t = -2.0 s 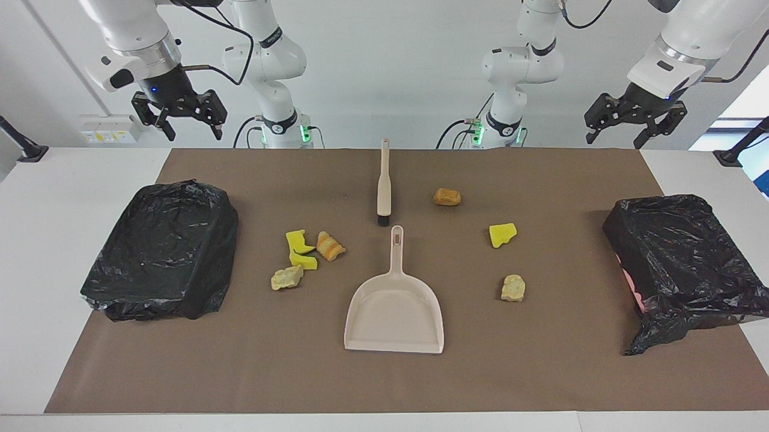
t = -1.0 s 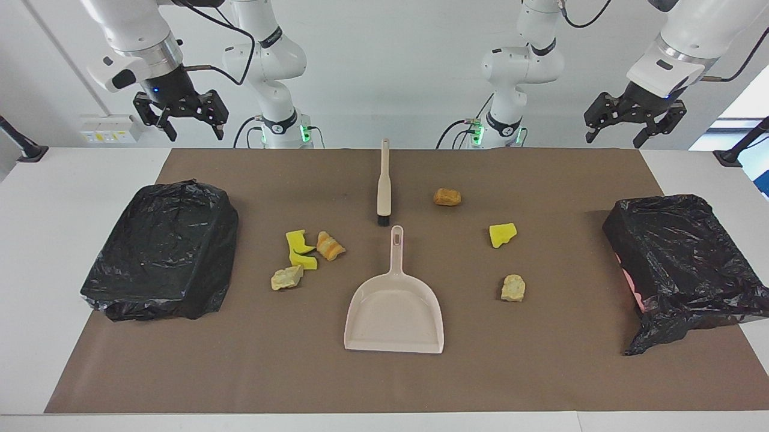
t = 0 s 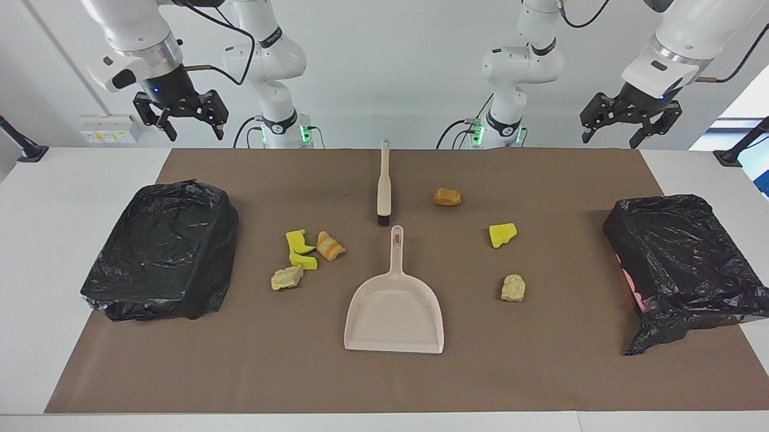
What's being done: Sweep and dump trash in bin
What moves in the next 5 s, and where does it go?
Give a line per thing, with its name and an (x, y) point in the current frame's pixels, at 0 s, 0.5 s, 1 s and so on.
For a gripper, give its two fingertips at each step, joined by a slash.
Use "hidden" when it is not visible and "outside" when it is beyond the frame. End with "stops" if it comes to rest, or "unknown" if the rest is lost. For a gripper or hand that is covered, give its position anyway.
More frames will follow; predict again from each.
beige hand brush: (384, 188) (384, 188) (384, 188) (384, 188) (384, 188) (384, 188) (387, 187) (398, 183) (418, 179) (473, 201) (513, 203)
brown nugget: (447, 197) (447, 197) (447, 197) (447, 197) (447, 197) (447, 197) (447, 197) (447, 197) (447, 197) (485, 203) (498, 205)
robot's left gripper: (586, 145)/(630, 150) (534, 148)/(576, 154) (452, 156)/(489, 159) (395, 155)/(428, 158) (372, 162)/(401, 165) (372, 161)/(398, 165) (382, 165)/(392, 166) (407, 154)/(414, 154) (430, 152)/(437, 153) (473, 175)/(481, 175) (506, 176)/(515, 175)
robot's right gripper: (177, 139)/(220, 138) (177, 139)/(221, 138) (177, 139)/(221, 138) (177, 139)/(221, 138) (177, 139)/(221, 138) (177, 139)/(221, 138) (177, 139)/(221, 138) (188, 140)/(232, 140) (229, 157)/(271, 158) (284, 190)/(323, 193) (343, 224)/(379, 229)

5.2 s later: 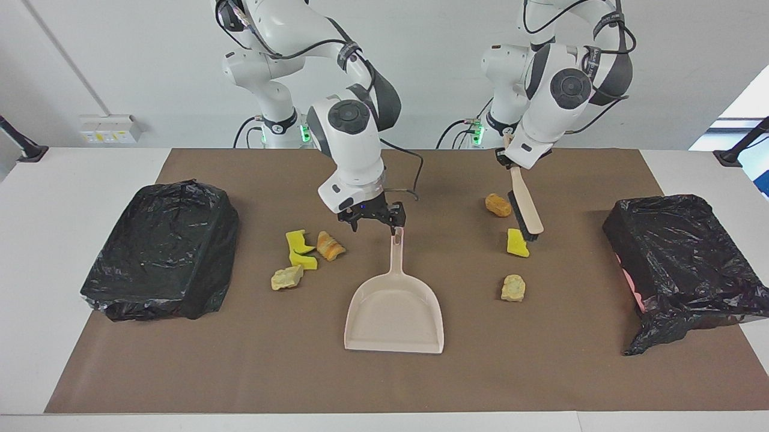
beige hand brush: (523, 200) (531, 183) (520, 169) (497, 169) (495, 186) (511, 209) (520, 218) (527, 223) (528, 224) (522, 223) (502, 222)
beige dustpan: (394, 305) (394, 305) (394, 305) (394, 305) (393, 305) (392, 306) (392, 291) (399, 258) (409, 232) (418, 224) (421, 224)
brown nugget: (497, 205) (497, 205) (497, 205) (497, 205) (499, 213) (501, 229) (501, 232) (501, 232) (501, 232) (497, 233) (485, 231)
yellow sponge wedge: (517, 242) (517, 242) (517, 242) (517, 242) (518, 245) (520, 251) (520, 252) (519, 253) (516, 254) (506, 255) (485, 254)
robot's left gripper: (509, 168)/(518, 167) (508, 160)/(515, 155) (491, 150)/(496, 144) (464, 162)/(467, 155) (462, 184)/(464, 177) (482, 203)/(485, 196) (496, 203)/(502, 198) (509, 203)/(516, 201) (510, 198)/(518, 197) (508, 197)/(516, 196) (490, 197)/(498, 197)
robot's right gripper: (355, 229)/(390, 233) (379, 239)/(413, 241) (376, 244)/(410, 246) (376, 248)/(409, 250) (383, 251)/(406, 252) (388, 253)/(400, 253) (380, 230)/(393, 228) (359, 209)/(370, 203) (354, 201)/(360, 192) (368, 210)/(372, 201) (373, 208)/(377, 200)

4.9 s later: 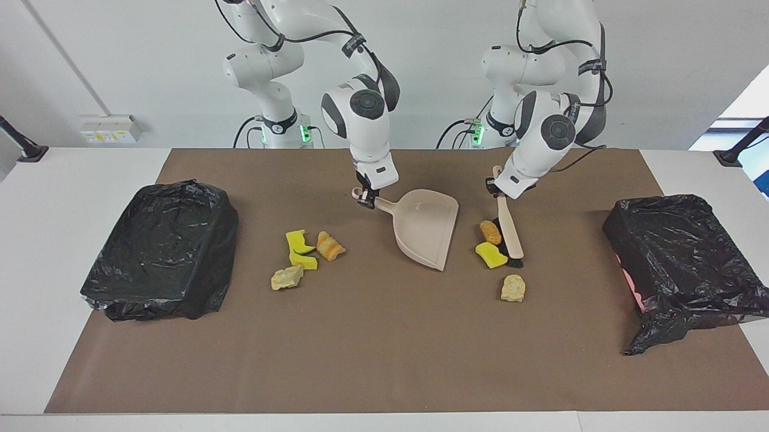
beige hand brush: (507, 223) (468, 214) (455, 209) (498, 232) (547, 277) (529, 274) (480, 247) (460, 220) (466, 214) (468, 194) (426, 165)
beige dustpan: (421, 224) (423, 225) (424, 226) (424, 226) (425, 226) (425, 227) (425, 227) (425, 227) (425, 227) (415, 239) (355, 258)
brown nugget: (490, 232) (451, 228) (435, 227) (433, 228) (433, 228) (433, 228) (431, 228) (421, 223) (420, 224) (410, 234) (349, 249)
yellow sponge wedge: (490, 254) (448, 251) (429, 248) (426, 248) (424, 249) (424, 250) (424, 249) (421, 246) (420, 247) (406, 259) (336, 277)
bread chunk with orange crust: (513, 288) (513, 288) (513, 288) (513, 288) (513, 288) (493, 274) (460, 250) (436, 229) (437, 231) (427, 244) (367, 264)
robot's left gripper: (495, 197)/(503, 197) (458, 187)/(466, 187) (453, 178)/(462, 179) (508, 207)/(517, 208) (557, 252)/(567, 255) (548, 256)/(557, 261) (491, 222)/(498, 227) (473, 193)/(481, 196) (475, 183)/(483, 184) (451, 162)/(459, 162) (413, 142)/(420, 142)
robot's right gripper: (371, 209)/(374, 201) (377, 208)/(381, 200) (377, 208)/(381, 200) (377, 208)/(381, 200) (377, 208)/(382, 200) (377, 208)/(382, 200) (377, 208)/(382, 200) (377, 208)/(382, 200) (377, 209)/(381, 201) (363, 215)/(369, 208) (305, 218)/(314, 211)

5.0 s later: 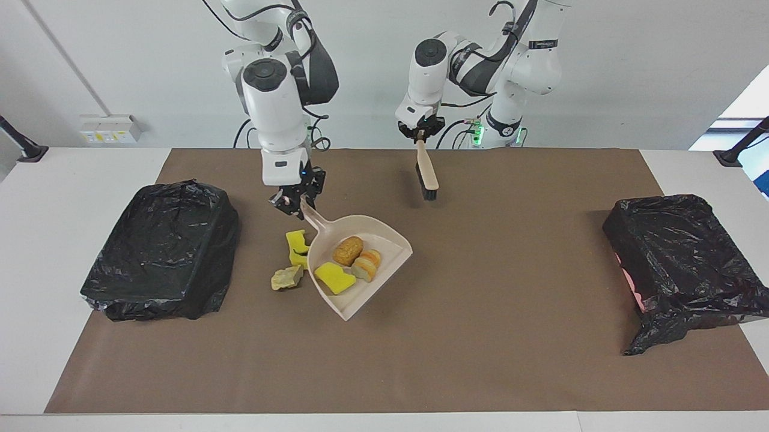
beige dustpan: (354, 258) (288, 258) (181, 225) (144, 216) (109, 216) (102, 227) (104, 211) (102, 207) (116, 191) (131, 176) (174, 166)
brown nugget: (348, 250) (285, 248) (181, 218) (142, 209) (115, 208) (145, 216) (164, 207) (186, 209) (191, 207) stops
yellow sponge wedge: (335, 277) (268, 277) (171, 244) (133, 234) (104, 233) (119, 241) (137, 223) (139, 221) (165, 208) (166, 209) (156, 212)
bread chunk with orange crust: (367, 264) (303, 265) (204, 226) (167, 217) (140, 218) (160, 234) stops
robot's left gripper: (412, 142)/(420, 141) (406, 141)/(413, 141) (406, 141)/(414, 141) (406, 141)/(414, 141) (406, 141)/(416, 141) (406, 151)/(431, 151) (448, 172)/(483, 176) (523, 157)/(566, 159) (578, 141)/(623, 144) (601, 140)/(646, 148) (591, 132)/(635, 140)
robot's right gripper: (303, 218)/(313, 211) (217, 211)/(228, 203) (121, 195)/(132, 186) (43, 181)/(55, 173) (32, 195)/(42, 186) (19, 199)/(28, 191) (28, 185)/(32, 177) (36, 181)/(38, 170) (59, 170)/(59, 159) (54, 136)/(57, 124) (117, 120)/(124, 111)

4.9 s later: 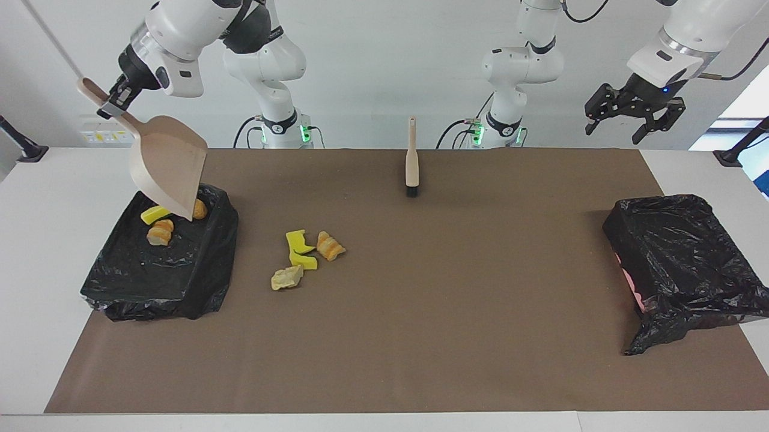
beige dustpan: (162, 160) (203, 181) (238, 196) (303, 223) (415, 277) (417, 293) (425, 295) stops
robot's left gripper: (592, 133)/(635, 141) (595, 134)/(639, 140) (594, 137)/(638, 141) (594, 137)/(637, 141) (593, 136)/(637, 140) (590, 136)/(634, 141) (591, 138)/(635, 143) (589, 143)/(633, 147) (552, 179)/(596, 188) (481, 216)/(522, 225) (416, 240)/(452, 245)
robot's right gripper: (97, 114)/(103, 104) (160, 135)/(170, 129) (257, 165)/(269, 162) (352, 201)/(365, 201) (415, 233)/(427, 233) (414, 242)/(425, 242) (414, 243)/(426, 243) (400, 230)/(435, 229) (390, 197)/(426, 196) (397, 148)/(428, 148) (396, 132)/(423, 135)

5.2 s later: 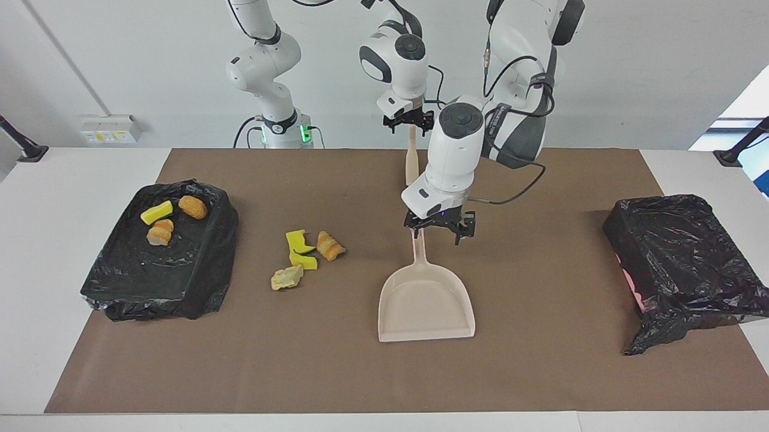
beige hand brush: (412, 162) (412, 162) (412, 162) (406, 164) (394, 164) (365, 173) (319, 200) (272, 240) (268, 256) (291, 247) (296, 245)
beige dustpan: (425, 295) (425, 295) (425, 295) (416, 294) (412, 286) (411, 274) (406, 261) (399, 250) (397, 241) stops
small yellow sponge strip: (304, 260) (304, 260) (304, 260) (304, 260) (304, 260) (304, 260) (304, 260) (304, 260) (304, 260) (323, 261) (330, 263)
pale bread chunk: (287, 277) (287, 277) (287, 277) (287, 277) (287, 277) (287, 277) (288, 277) (288, 277) (291, 276) (310, 280) (315, 282)
robot's left gripper: (412, 244)/(447, 249) (405, 249)/(439, 253) (411, 250)/(427, 252) (411, 248)/(422, 250) (434, 231)/(445, 236) (446, 228)/(453, 236) (445, 224)/(450, 233) (437, 220)/(441, 229) stops
robot's right gripper: (395, 133)/(422, 135) (397, 135)/(423, 138) (402, 138)/(417, 140) (409, 144)/(416, 145) (387, 139)/(395, 140) (341, 154)/(350, 155) (286, 192)/(296, 192) (246, 227)/(256, 226) (248, 231)/(258, 229) (285, 217)/(294, 216) (325, 203)/(333, 202)

